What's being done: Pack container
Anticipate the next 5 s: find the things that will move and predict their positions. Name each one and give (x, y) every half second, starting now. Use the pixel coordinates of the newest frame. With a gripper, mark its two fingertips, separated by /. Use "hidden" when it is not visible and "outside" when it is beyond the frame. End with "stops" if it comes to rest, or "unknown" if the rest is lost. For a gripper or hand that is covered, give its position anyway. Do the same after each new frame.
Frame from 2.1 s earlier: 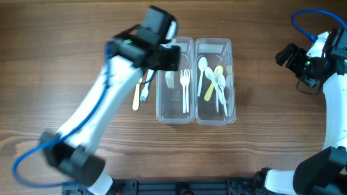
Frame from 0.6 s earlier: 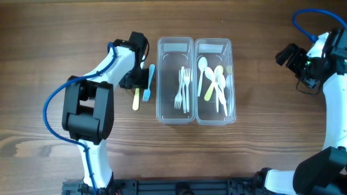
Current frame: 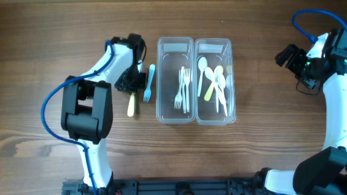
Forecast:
white plastic fork: (179, 89) (179, 89) (175, 89) (175, 89) (177, 89) (181, 89) (181, 89) (181, 89) (182, 92) (182, 92) (171, 92)
yellow plastic fork: (134, 95) (170, 55) (179, 72) (179, 72) (181, 72) (186, 72) (186, 72) (186, 72) (186, 74) (186, 74) (172, 73)
light blue plastic fork: (149, 83) (149, 83) (149, 83) (149, 83) (149, 83) (149, 80) (150, 68) (179, 65) (171, 75) (171, 75) (157, 77)
clear container of forks: (176, 80) (176, 80) (176, 80) (176, 80) (178, 80) (183, 81) (183, 81) (183, 81) (183, 81) (183, 81) (169, 81)
clear container of spoons: (215, 82) (215, 82) (215, 82) (215, 82) (218, 82) (222, 82) (222, 82) (222, 82) (222, 82) (222, 82) (209, 82)
robot's left gripper: (134, 94)/(135, 94) (170, 52)/(171, 52) (165, 63)/(180, 65) (128, 65)/(142, 67) (143, 77)/(154, 79) (150, 86)/(151, 87) (151, 70)/(152, 70) (176, 63)/(184, 64) (167, 58)/(180, 59) (106, 63)/(123, 60) (104, 65)/(122, 62)
robot's right gripper: (277, 57)/(297, 73) (277, 57)/(297, 73) (277, 57)/(297, 73) (277, 57)/(297, 74) (276, 58)/(297, 74) (276, 58)/(297, 74) (276, 58)/(297, 74) (277, 58)/(297, 74) (279, 60)/(281, 62) (245, 63)/(245, 63) (222, 66)/(222, 66)

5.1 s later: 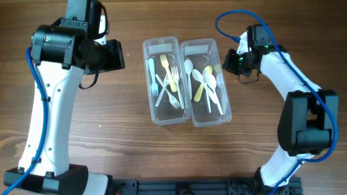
robot's left gripper: (104, 63)/(122, 60) (108, 55)/(124, 53) (127, 64)/(133, 63) (143, 61)/(149, 61) (117, 47)/(124, 46) (55, 64)/(71, 62) (36, 96)/(82, 91) stops
robot's right gripper: (225, 66)/(226, 66) (248, 45)/(248, 46) (261, 46)/(262, 46) (261, 48)/(261, 48) (271, 34)/(271, 34) (310, 50)/(310, 50) (282, 73)/(326, 63) (280, 76)/(323, 66) (282, 73)/(322, 67) (276, 79)/(319, 68) (261, 93)/(299, 81)

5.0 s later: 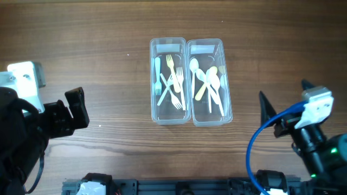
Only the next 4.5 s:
robot's left gripper: (36, 96)/(82, 90) (36, 96)/(82, 91) (36, 96)/(82, 91) (36, 96)/(82, 91) (36, 96)/(82, 91) (36, 96)/(82, 91) (30, 85)/(75, 77) (65, 93)/(99, 88) (88, 104)/(117, 104) (95, 108)/(121, 108)
robot's right gripper: (261, 93)/(299, 81) (244, 113)/(275, 103) (241, 113)/(270, 104) (239, 113)/(267, 104) stops

